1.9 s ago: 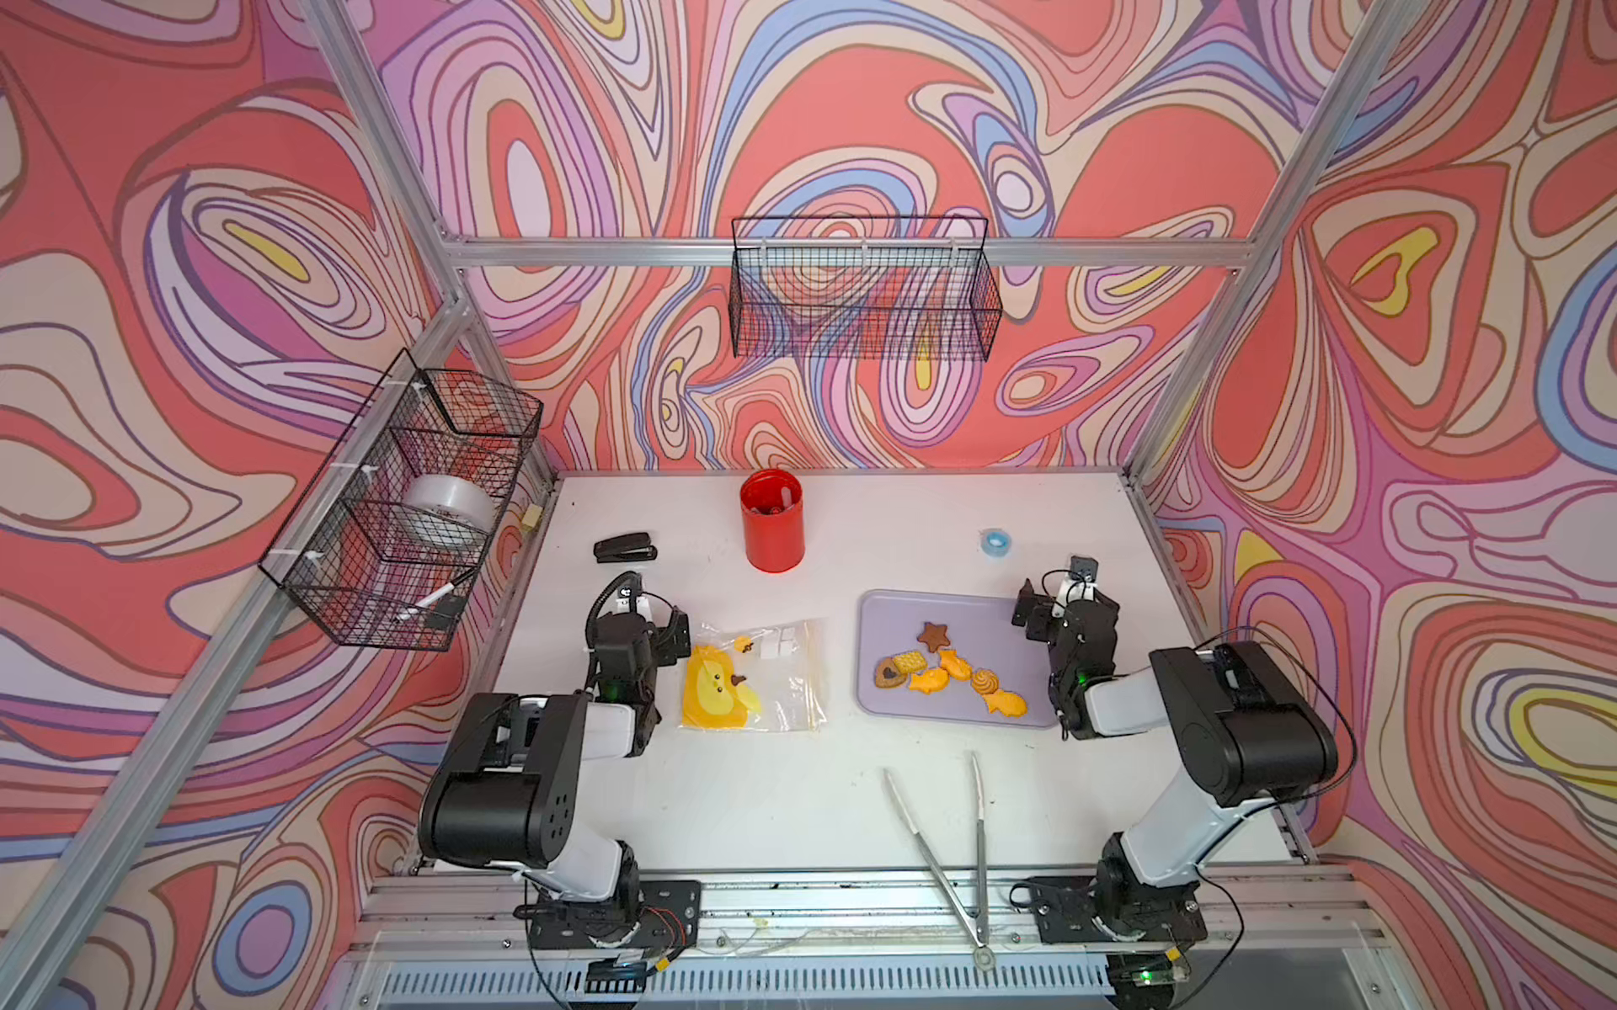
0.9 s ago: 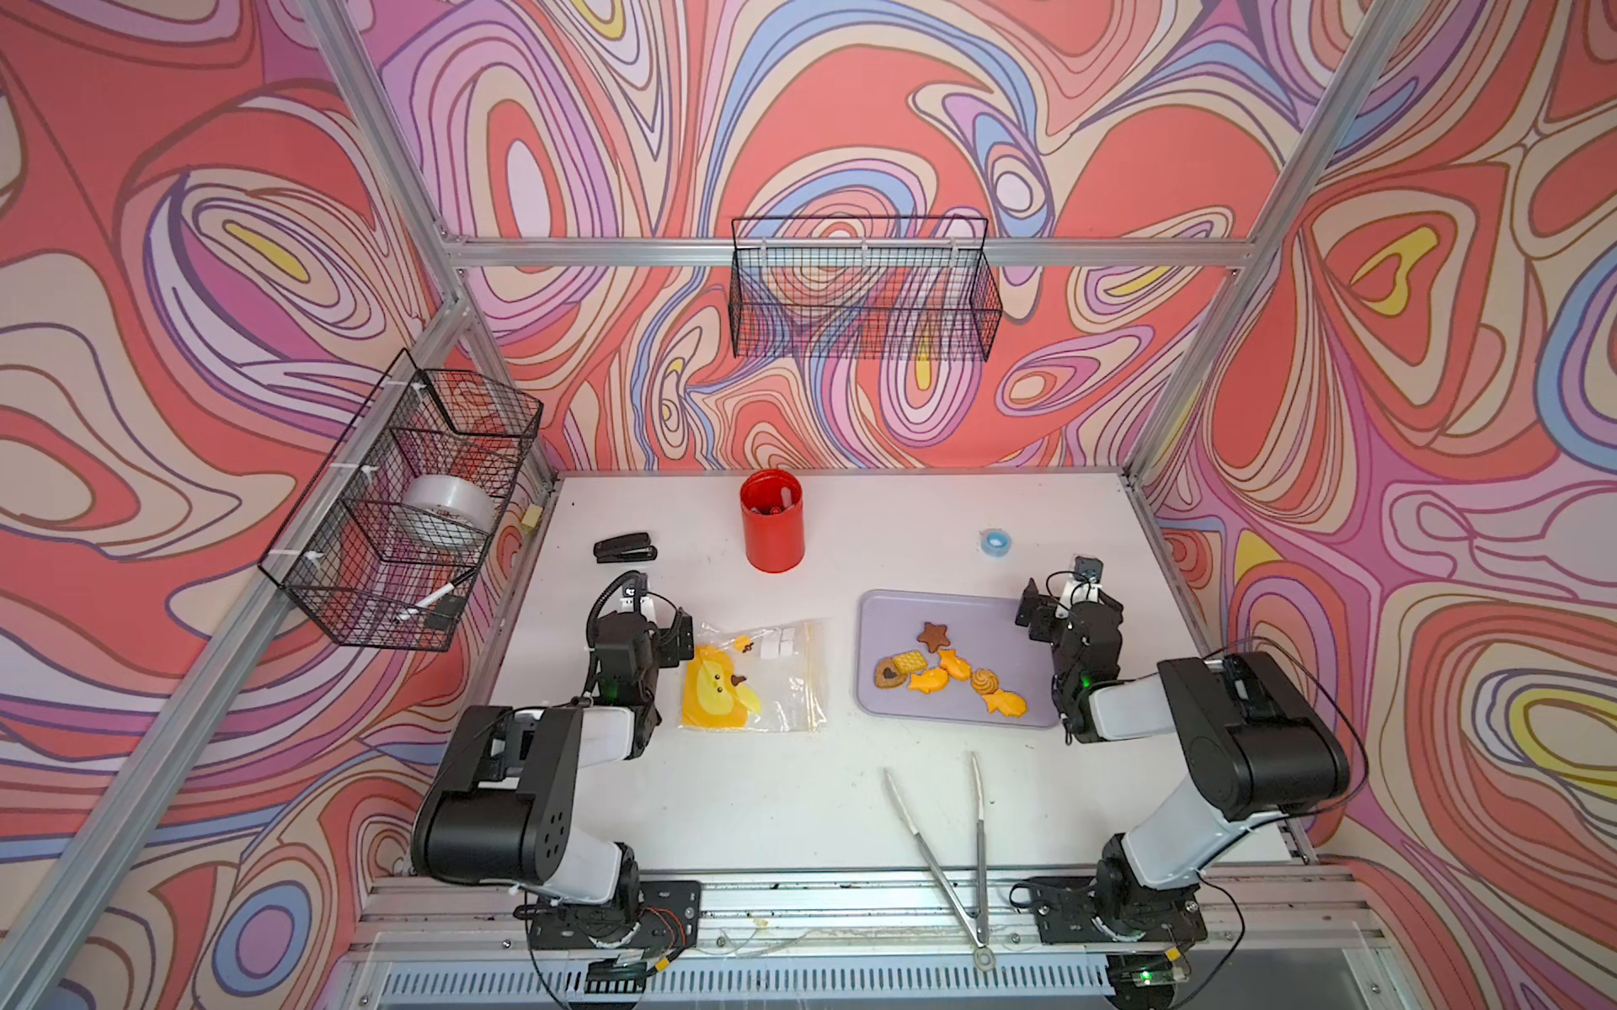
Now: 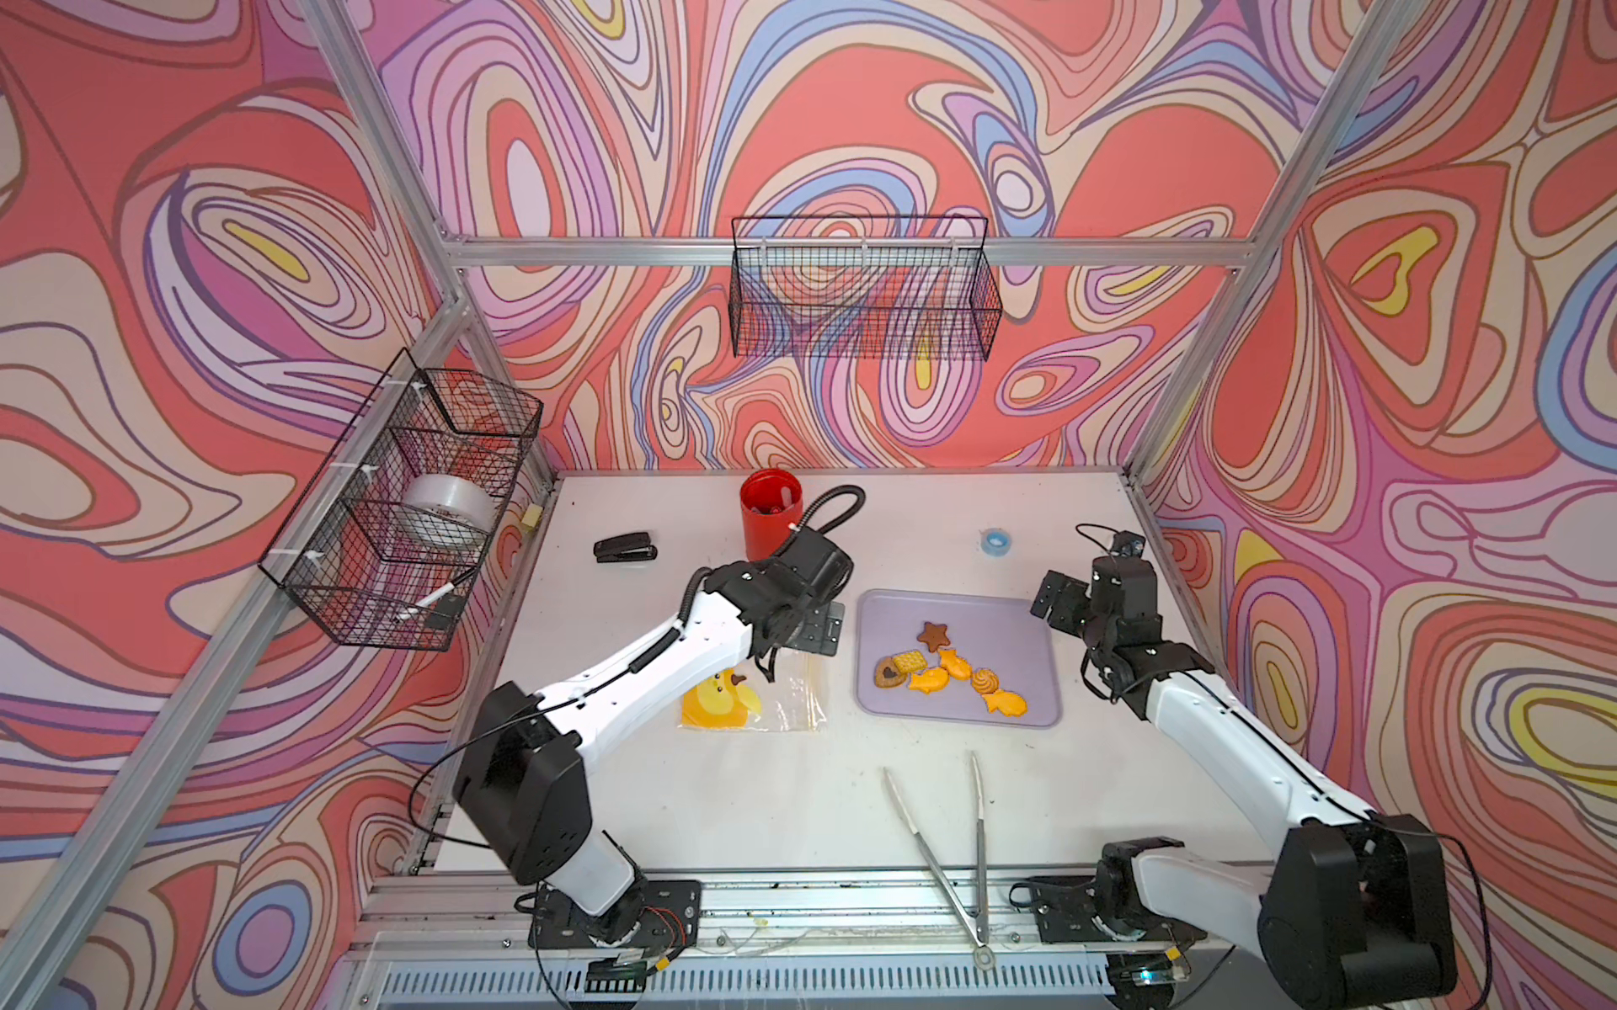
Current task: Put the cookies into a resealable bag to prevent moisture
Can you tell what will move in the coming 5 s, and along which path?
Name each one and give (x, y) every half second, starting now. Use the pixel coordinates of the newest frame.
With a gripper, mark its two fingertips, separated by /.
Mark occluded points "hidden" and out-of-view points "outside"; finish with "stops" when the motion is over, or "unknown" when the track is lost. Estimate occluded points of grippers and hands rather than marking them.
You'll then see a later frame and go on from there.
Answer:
clear resealable bag with yellow duck print: (753, 677) (753, 677) (753, 677) (775, 664) (791, 658) (793, 649) (787, 645) (780, 644) (773, 641) stops
robot's left gripper: (758, 614)/(823, 627) (781, 675)/(827, 692) (784, 678)/(800, 684) (796, 671)/(797, 672) (824, 649)/(824, 649) (813, 624)/(813, 624) (795, 627)/(795, 627) stops
robot's right gripper: (1045, 582)/(1106, 604) (1039, 585)/(1099, 606) (1035, 585)/(1094, 606) (969, 589)/(1009, 597) (859, 638)/(889, 642) (857, 636)/(882, 639) (849, 637)/(892, 638) (925, 656)/(974, 655) (983, 782)/(1026, 788) (970, 827)/(1002, 832) (975, 827)/(977, 827)

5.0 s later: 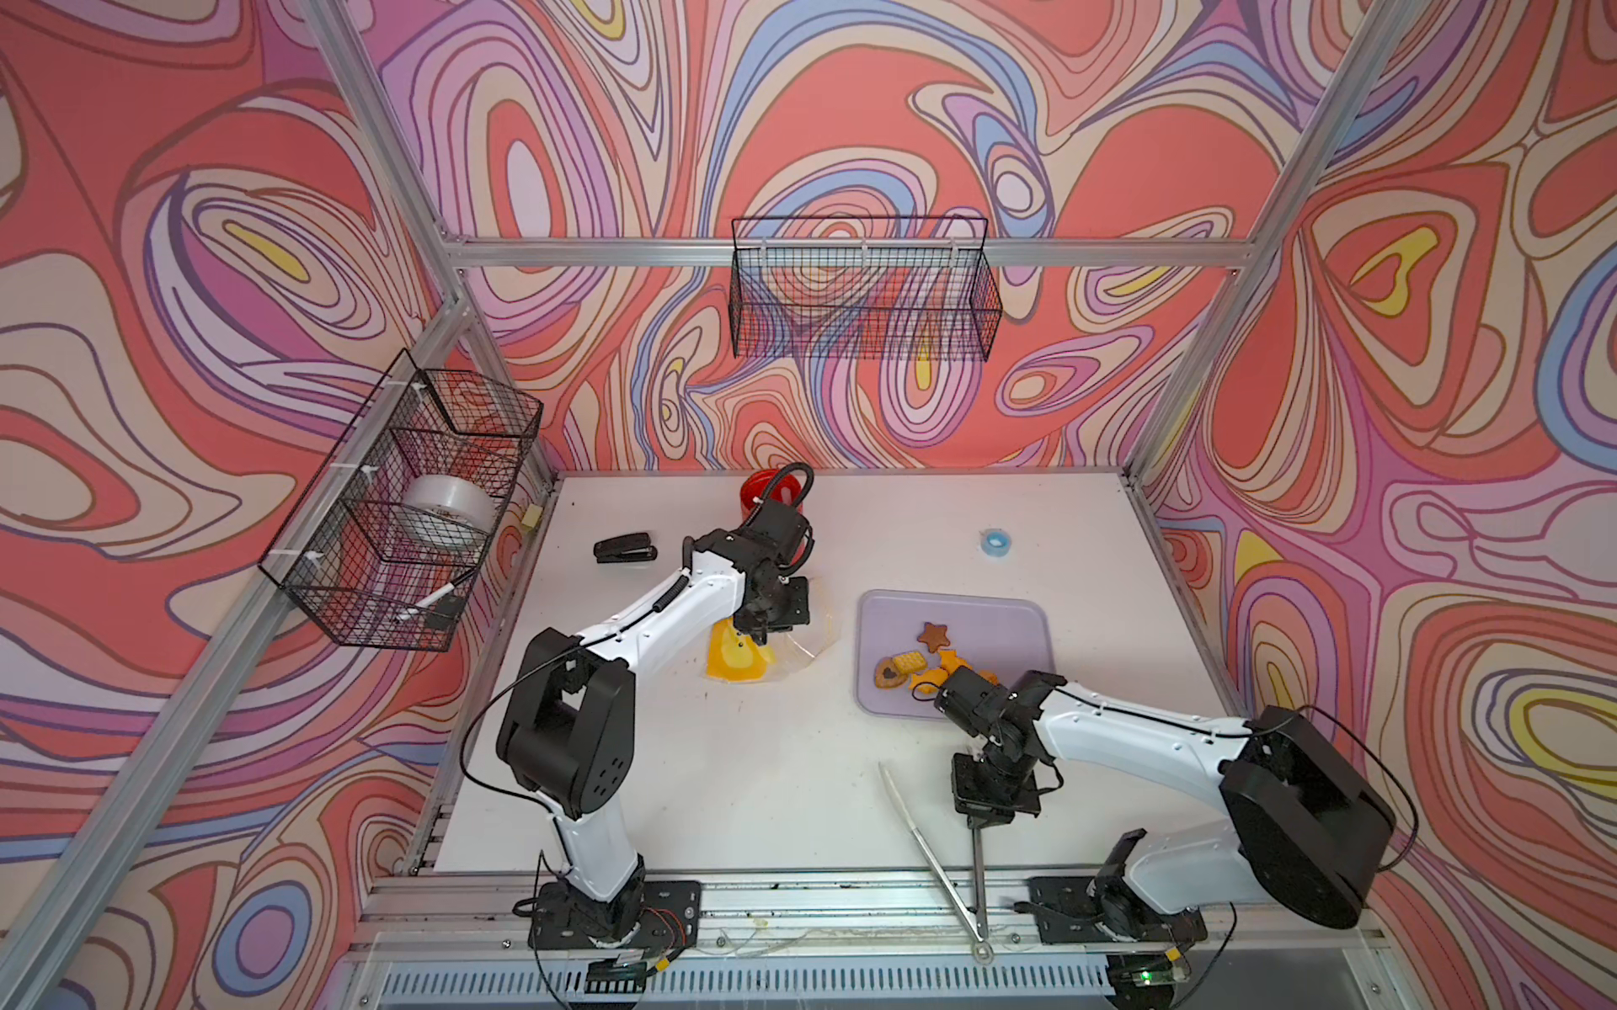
metal tongs with white tips: (953, 848) (936, 796) (927, 768) (929, 767) (935, 764) (940, 721) (969, 677) (991, 658) (988, 647) (986, 644) (972, 611)
brown star cookie: (932, 636) (932, 636) (932, 636) (933, 636) (936, 634) (946, 629) (958, 624) (958, 624) (958, 621) (960, 619) (931, 586)
robot's right gripper: (973, 824)/(975, 825) (955, 747)/(959, 748) (931, 729)/(976, 729) (922, 812)/(984, 796) (921, 806)/(958, 795) (920, 755)/(948, 746) (961, 698)/(990, 692) (991, 676)/(1019, 677) (977, 662)/(1003, 662) (978, 664)/(1000, 663) (967, 630)/(984, 628)

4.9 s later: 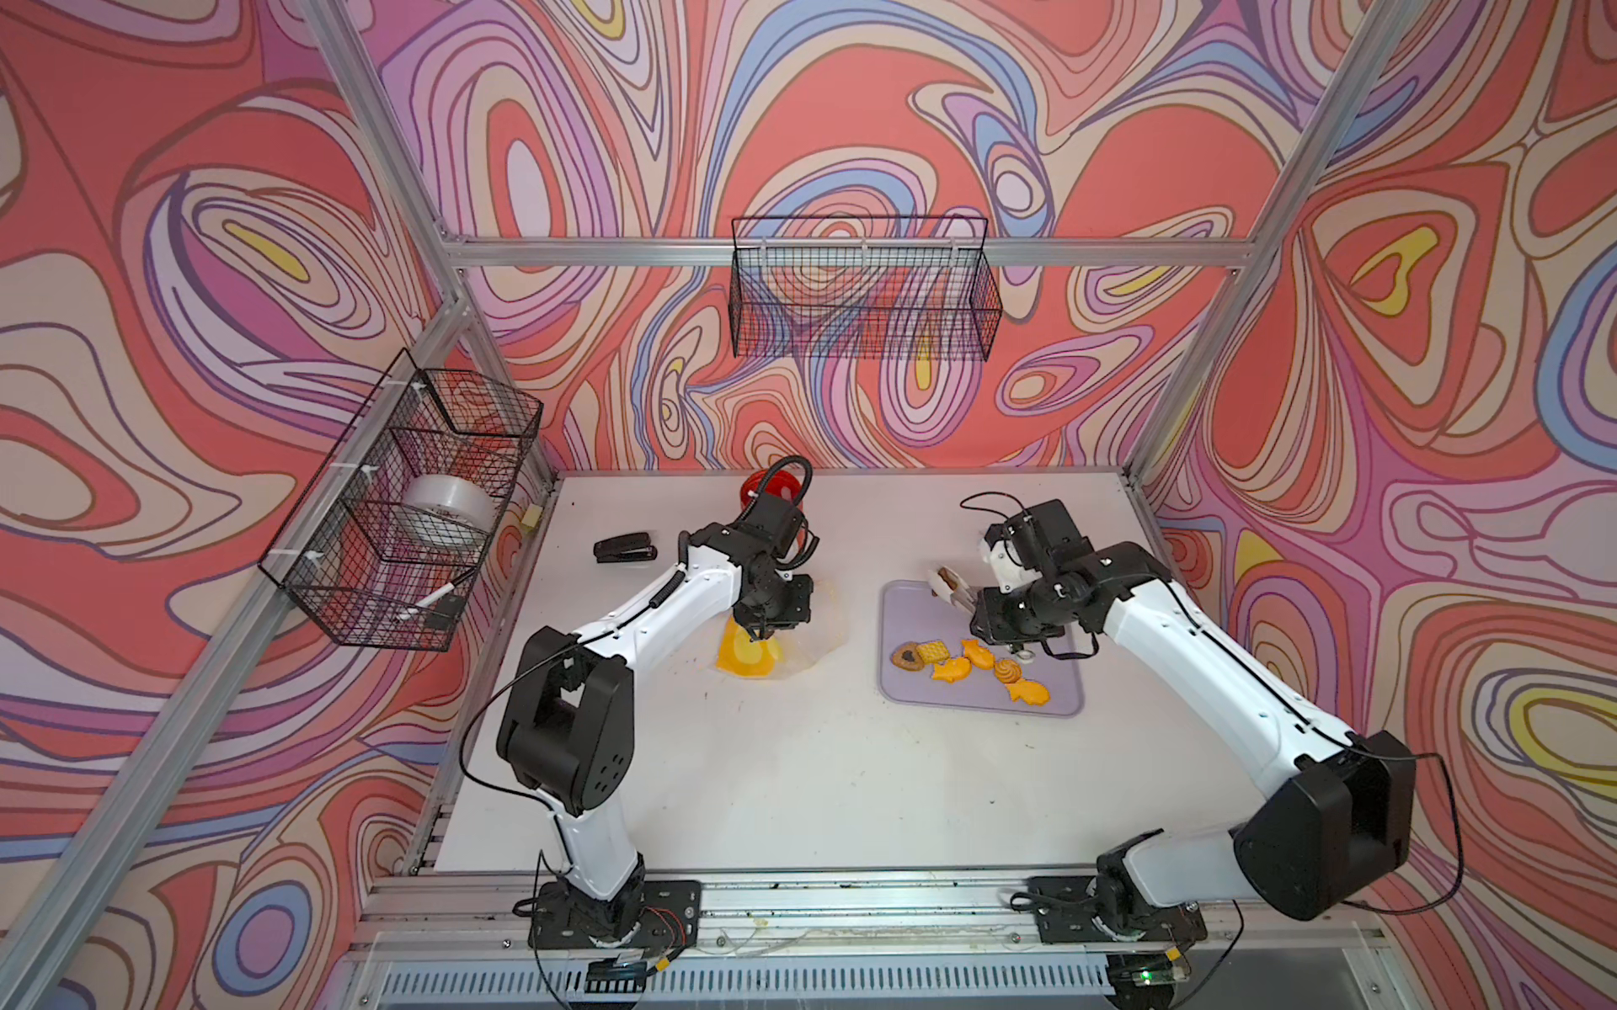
metal tongs with white tips: (980, 609) (917, 624) (884, 633) (924, 620) (1024, 647) (1040, 678) (1045, 698) (1043, 693) (1012, 647) (942, 638) (891, 638)
brown star cookie: (942, 583) (857, 606) (814, 627) (787, 624) (772, 621) (769, 621) (767, 621) (765, 621) (769, 623) stops
orange fish-shaped cookie: (1028, 692) (1028, 692) (1028, 692) (1028, 692) (1028, 692) (1028, 690) (1027, 688) (1024, 681) (969, 616) (881, 603) (821, 622)
robot's right gripper: (973, 629)/(991, 628) (914, 644)/(927, 641) (882, 651)/(898, 650) (916, 642)/(934, 639) (1014, 670)/(1042, 672) (1052, 717)/(1087, 724) (1035, 720)/(1071, 728) (1037, 726)/(1065, 732) (1021, 659)/(1045, 661) (917, 667)/(935, 663) (887, 657)/(905, 655)

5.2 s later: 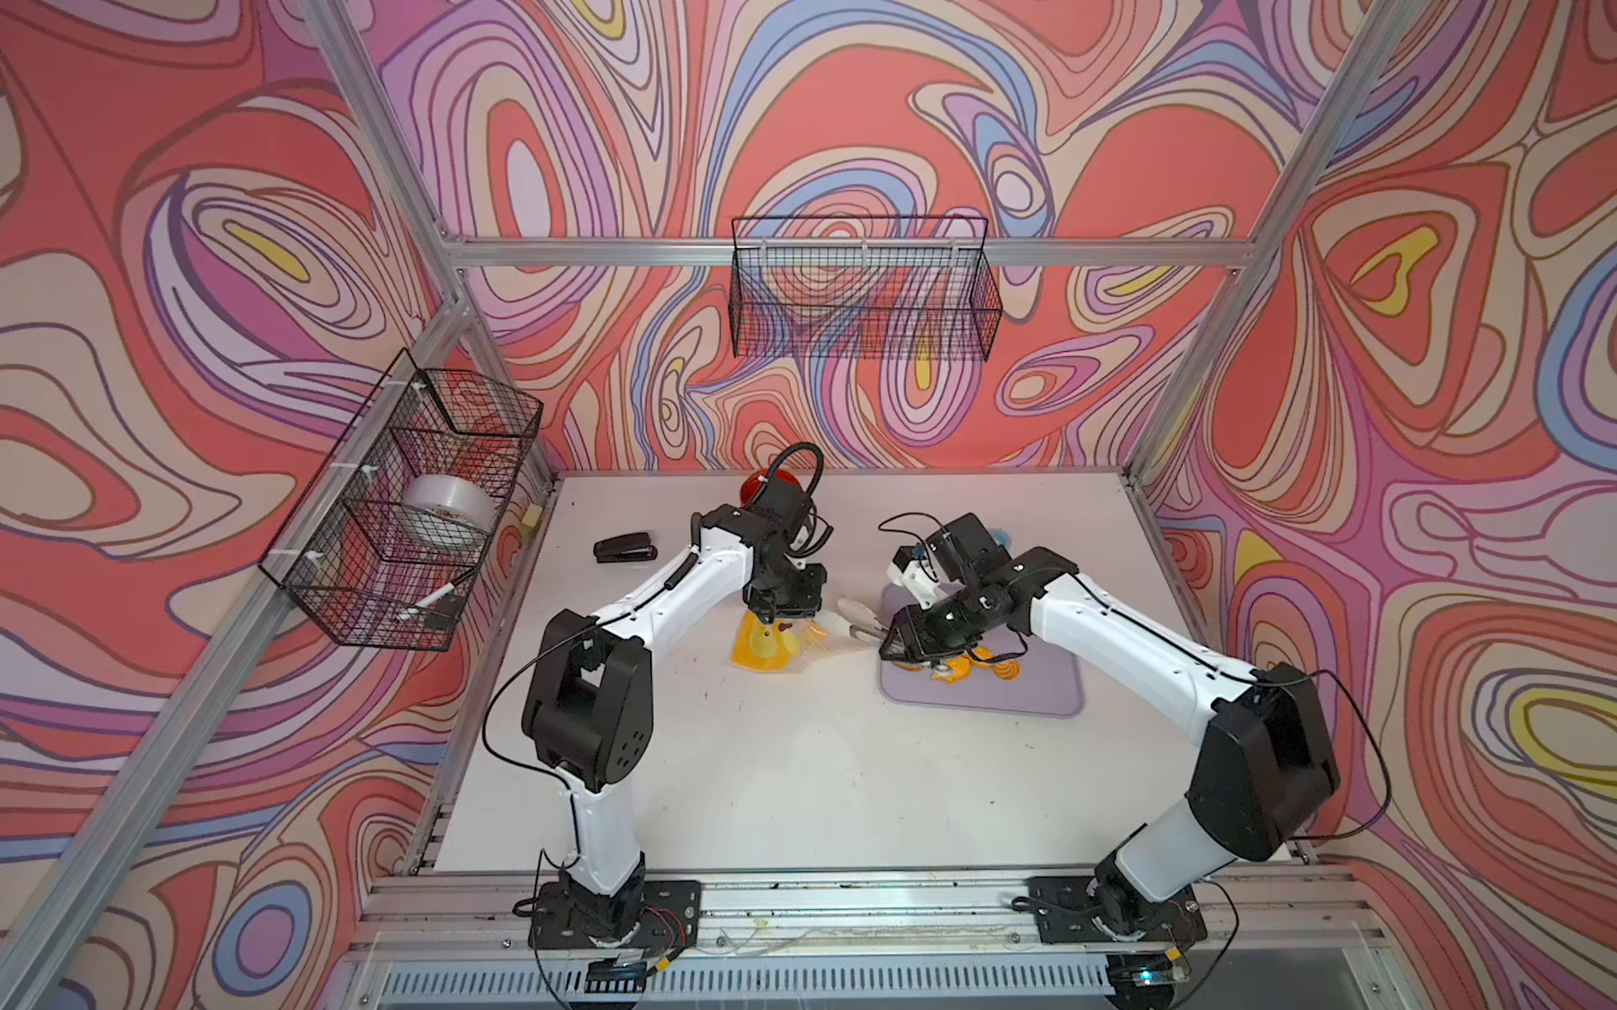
metal tongs with white tips: (879, 636) (940, 616) (1041, 674) (1035, 685) (1028, 672) (1023, 649) (1022, 637) (1021, 641) (1023, 632) (973, 625) (909, 643)
lilac plastic tray: (980, 646) (980, 646) (980, 646) (974, 636) (966, 624) (959, 614) stops
round golden cookie: (1006, 667) (1006, 667) (1006, 667) (1001, 654) (998, 639) (994, 622) (996, 614) (996, 613) (991, 604) (927, 600) (852, 627)
orange fish-shaped cookie: (978, 654) (978, 654) (978, 654) (974, 641) (967, 628) (962, 616) stops
orange fish-shaped cookie: (950, 669) (950, 669) (950, 669) (948, 659) (950, 648) stops
robot's right gripper: (882, 655)/(902, 652) (939, 635)/(960, 633) (1037, 697)/(1067, 701) (1028, 715)/(1057, 718) (1024, 696)/(1053, 696) (1015, 670)/(1043, 672) (1010, 648)/(1035, 651) (1013, 668)/(1037, 672) (1016, 650)/(1037, 653) (968, 636)/(983, 638) (909, 663)/(923, 664)

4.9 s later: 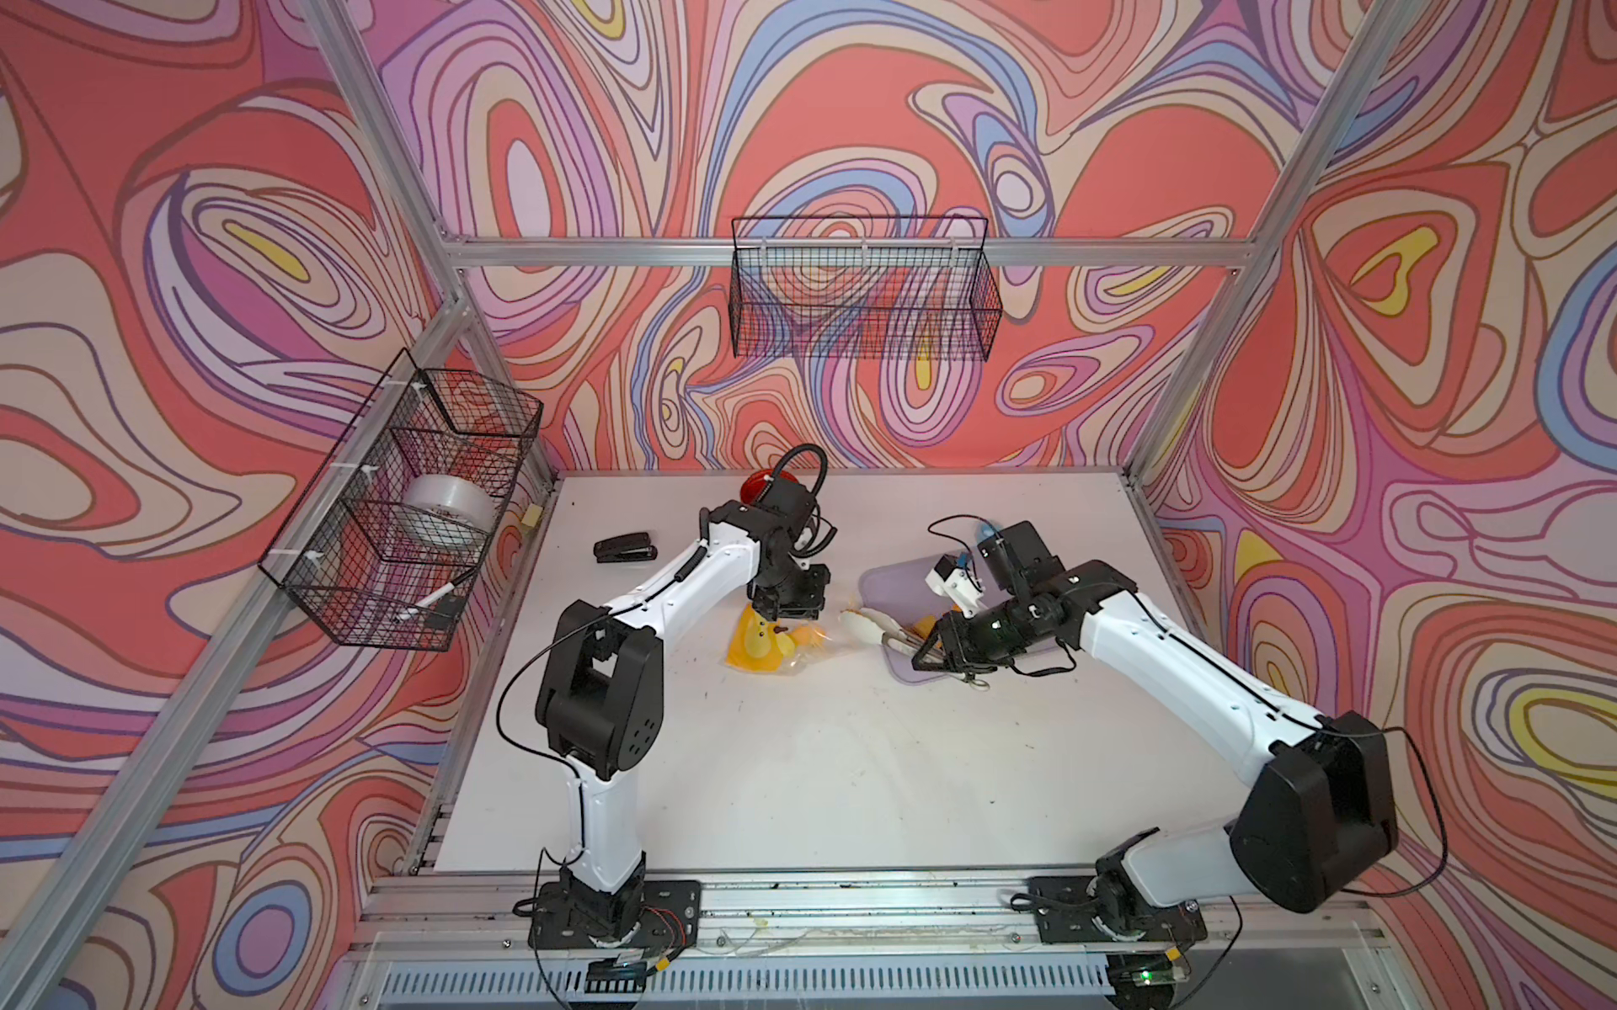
metal tongs with white tips: (912, 644) (887, 639) (980, 606) (990, 614) (1000, 621) (1011, 629) (1018, 614) (1008, 616) (1011, 629) (1011, 634) (990, 601)
round golden cookie: (857, 626) (824, 629) stops
orange fish-shaped cookie: (958, 616) (958, 616) (958, 616) (965, 615) (973, 614) (980, 614) (975, 621) (975, 621) (978, 619) (980, 619) (945, 571)
robot's right gripper: (915, 665)/(929, 666) (883, 655)/(903, 656) (976, 624)/(1000, 625) (988, 636)/(1015, 638) (1003, 624)/(1033, 626) (1001, 648)/(1023, 651) (1005, 633)/(1025, 636) (998, 630)/(1025, 632) (1001, 651)/(1029, 652) (1002, 656)/(1022, 656) (987, 619)/(1005, 620)

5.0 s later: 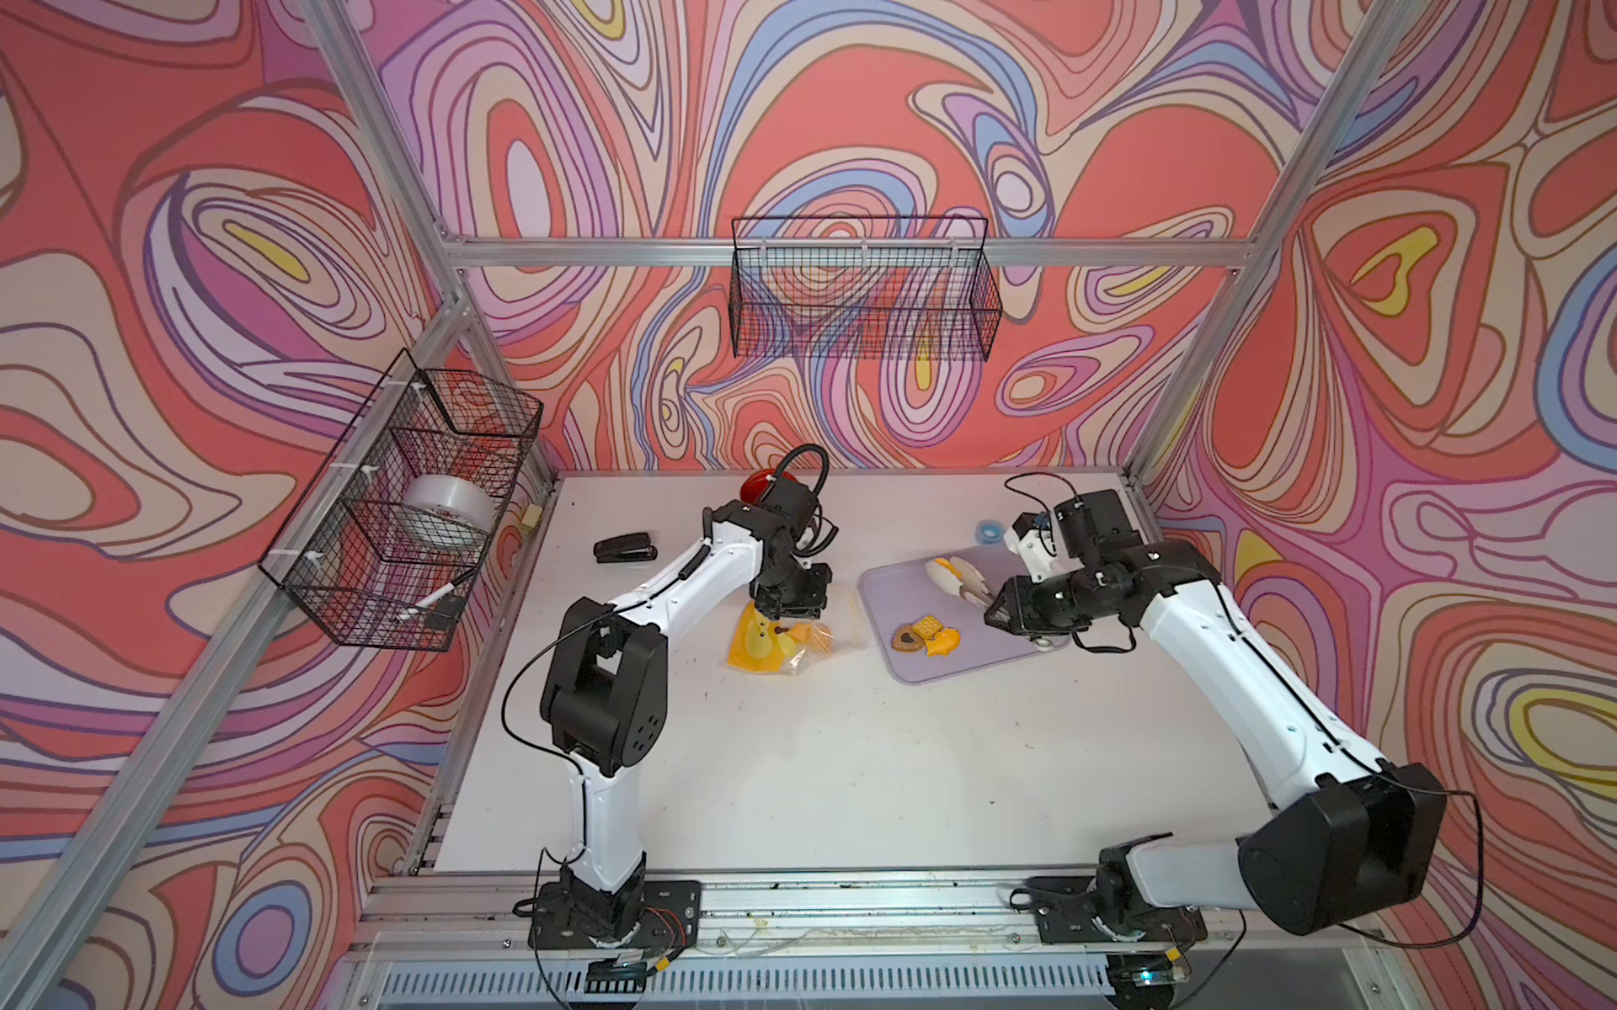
metal tongs with white tips: (990, 601) (917, 634) (882, 631) (897, 637) (946, 643) (985, 654) (990, 641) (996, 635) (1001, 642) (995, 638) (988, 619)
orange fish-shaped cookie: (945, 571) (859, 606) (821, 621) (825, 623) stops
orange fish-shaped cookie: (942, 641) (942, 641) (942, 641) (942, 641) (942, 640) (947, 636) (957, 625) (965, 619) (970, 622) (959, 611) (942, 591)
robot's right gripper: (987, 619)/(1005, 620) (913, 651)/(928, 650) (882, 648)/(899, 648) (898, 650)/(918, 646) (962, 642)/(986, 639) (992, 676)/(1021, 673) (1008, 662)/(1039, 660) (988, 654)/(1014, 655) (997, 662)/(1022, 664) (995, 659)/(1015, 661) (971, 640)/(987, 640)

